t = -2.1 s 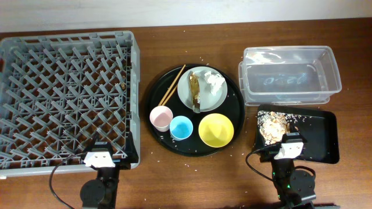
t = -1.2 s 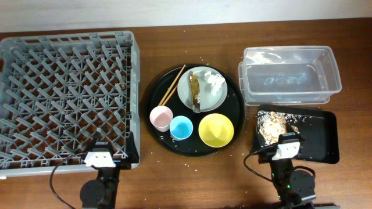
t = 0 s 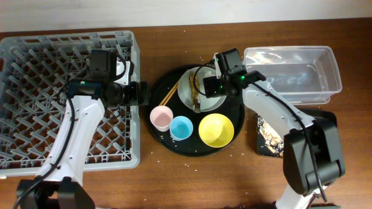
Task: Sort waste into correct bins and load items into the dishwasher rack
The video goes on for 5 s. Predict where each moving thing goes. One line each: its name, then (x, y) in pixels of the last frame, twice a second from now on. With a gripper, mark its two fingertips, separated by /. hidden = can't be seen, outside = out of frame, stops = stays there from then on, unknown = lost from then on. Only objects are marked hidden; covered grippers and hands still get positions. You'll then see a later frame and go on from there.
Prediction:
crumpled white napkin: (214, 82) (221, 72) hidden (298, 82) stops
gold wrapper: (195, 91) (195, 91) (195, 91) (192, 89) (218, 85) (245, 80) (271, 75) hidden hidden hidden (271, 75)
blue cup: (181, 128) (181, 128) (181, 128) (181, 128) (181, 129) (180, 130) (180, 131) (183, 121) (181, 116) (176, 93) (48, 143)
robot's left gripper: (123, 97)/(150, 95) (123, 97)/(150, 95) (123, 97)/(150, 95) (123, 97)/(150, 95) (123, 97)/(150, 95) (123, 97)/(150, 95) (130, 98)/(156, 96) (174, 91)/(173, 89) (184, 91)/(180, 98) (183, 91)/(182, 94) (35, 151)/(46, 131)
robot's right gripper: (207, 86)/(228, 82) (227, 86)/(227, 86) (243, 69)/(261, 72) (193, 102)/(193, 102) (277, 68)/(287, 79) (199, 119)/(212, 116) (191, 130)/(191, 130) (198, 108)/(198, 108) (192, 104)/(192, 103) (188, 88)/(195, 71) (214, 97)/(237, 96)

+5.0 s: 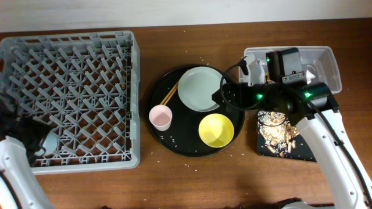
blue cup: (48, 143) (51, 153) (53, 152) hidden (53, 152) (53, 152) (53, 152) (53, 153) (52, 154) hidden hidden
pink cup: (161, 118) (161, 118) (163, 118) (179, 112) (191, 100) (183, 96) (121, 119) (72, 138) (76, 145) (79, 158) (84, 151)
robot's left gripper: (35, 151)/(46, 131) (48, 160)/(54, 141) (43, 129)/(61, 102) (123, 95)/(147, 92) (192, 106)/(188, 115) (176, 101)/(186, 102) (26, 151)/(35, 132) (74, 147)/(83, 132) (77, 154)/(86, 137) (78, 172)/(89, 147) (116, 94)/(146, 97)
robot's right gripper: (214, 97)/(237, 96) (214, 98)/(238, 97) (177, 121)/(197, 113) (190, 99)/(190, 99) (196, 101)/(196, 101) (206, 88)/(223, 79) (217, 102)/(240, 100) (217, 103)/(240, 101) (217, 103)/(240, 101) (217, 104)/(240, 102) (214, 114)/(235, 113)

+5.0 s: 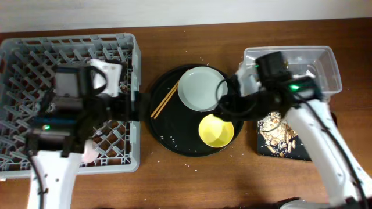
yellow bowl: (216, 130) (214, 132) (213, 133) (212, 134) (212, 134) (212, 134) (189, 126) (133, 104) (57, 88) (87, 98) (91, 98)
robot's left gripper: (116, 94)/(146, 97) (126, 91)/(156, 97) (126, 91)/(156, 97) (126, 91)/(157, 97) (126, 91)/(157, 97) (126, 91)/(156, 97) (192, 113)/(211, 122) (160, 111)/(160, 111) (46, 94)/(46, 94) (82, 103)/(100, 103) (186, 101)/(198, 102)
robot's right gripper: (214, 114)/(235, 113) (192, 139)/(202, 140) (191, 128)/(199, 127) (197, 123)/(223, 117) (280, 123)/(318, 124) (263, 126)/(294, 128) stops

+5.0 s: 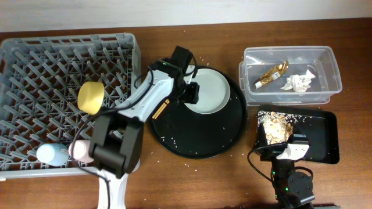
grey plate: (205, 91) (208, 94) (111, 92) (25, 92) (52, 103) stops
wooden chopstick: (173, 93) (173, 93) (173, 93) (173, 93) (173, 93) (173, 93) (173, 94) (171, 96) (168, 99) (167, 99) (163, 100)
wooden chopstick: (174, 95) (174, 95) (174, 95) (174, 95) (174, 95) (174, 95) (175, 96) (154, 94) (117, 88) hidden hidden
robot's left gripper: (186, 99)/(199, 100) (181, 102)/(196, 102) (127, 74)/(127, 74) (5, 83)/(5, 83) (65, 85)/(98, 84) (175, 100)/(182, 102) (171, 99)/(177, 101) (176, 101)/(176, 101) (119, 88)/(119, 88) (150, 88)/(163, 89) (163, 112)/(163, 112)

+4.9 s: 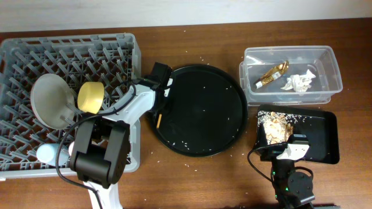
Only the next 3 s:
robot's left gripper: (164, 109)/(164, 109) (125, 97)/(125, 97) (114, 94)/(149, 95) (70, 105)/(108, 97) (92, 137)/(122, 131) stops

